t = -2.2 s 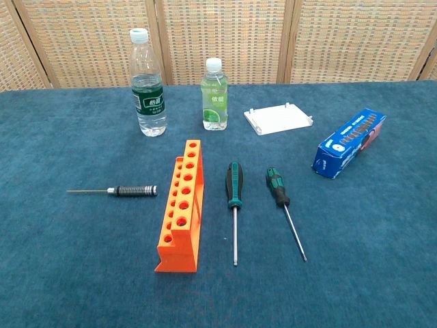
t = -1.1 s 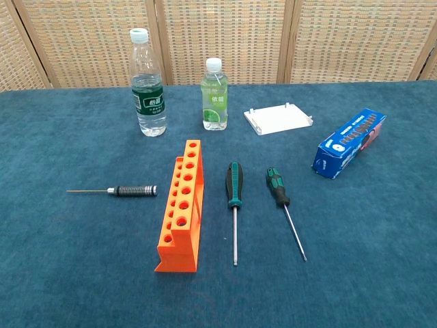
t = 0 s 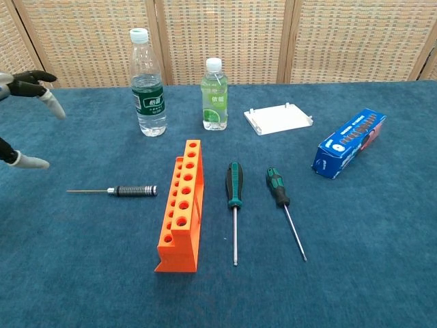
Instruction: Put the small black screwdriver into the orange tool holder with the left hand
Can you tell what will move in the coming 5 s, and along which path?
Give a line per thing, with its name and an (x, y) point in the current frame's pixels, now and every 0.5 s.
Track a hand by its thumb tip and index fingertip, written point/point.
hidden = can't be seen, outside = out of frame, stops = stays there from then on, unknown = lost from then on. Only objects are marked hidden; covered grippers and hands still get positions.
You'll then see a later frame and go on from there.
small black screwdriver: (123, 191) (123, 191) (123, 191) (123, 191) (123, 191) (123, 191) (122, 192) (124, 186) (127, 161) (121, 110) (139, 81)
five-fingered robot hand: (48, 165)/(63, 117) (103, 177)/(113, 141) (126, 186)/(132, 160) (137, 192)/(142, 170) (144, 196)/(149, 176) (148, 198)/(151, 180) (149, 200)/(151, 185) (149, 192)/(149, 179) (148, 161)/(146, 146) (137, 93)/(128, 79) (149, 52)/(140, 39)

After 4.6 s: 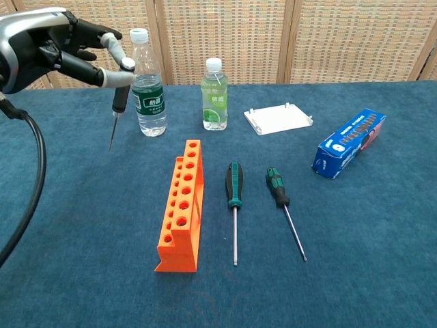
small black screwdriver: (120, 98) (143, 77) (176, 83) (196, 87) (188, 89) (188, 98) (189, 109) (187, 124) (187, 139) (188, 147) (189, 156)
five-fingered robot hand: (135, 78)/(124, 64) (153, 45)/(143, 32) (186, 52)/(175, 40) (205, 56)/(193, 46) (198, 59)/(185, 49) (197, 68)/(185, 58) (198, 81)/(186, 70) (197, 97)/(185, 86) (198, 115)/(187, 103) (199, 123)/(188, 111) (201, 134)/(190, 122)

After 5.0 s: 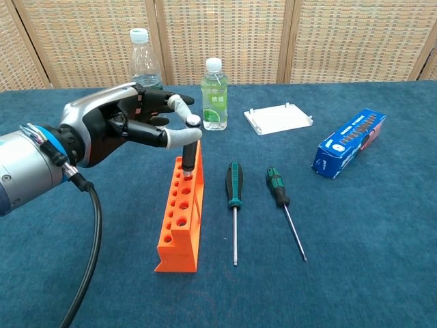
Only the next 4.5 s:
small black screwdriver: (189, 156) (189, 161) (189, 164) (187, 164) (186, 164) (186, 164) (186, 163) (183, 163) stops
five-fingered robot hand: (201, 134)/(190, 122) (201, 139)/(191, 127) (200, 143)/(190, 131) (195, 143)/(186, 132) (191, 143)/(181, 133) (190, 146)/(178, 135) (188, 148)/(179, 133) (187, 140)/(185, 113) (176, 107)/(180, 75) (96, 109)/(105, 64)

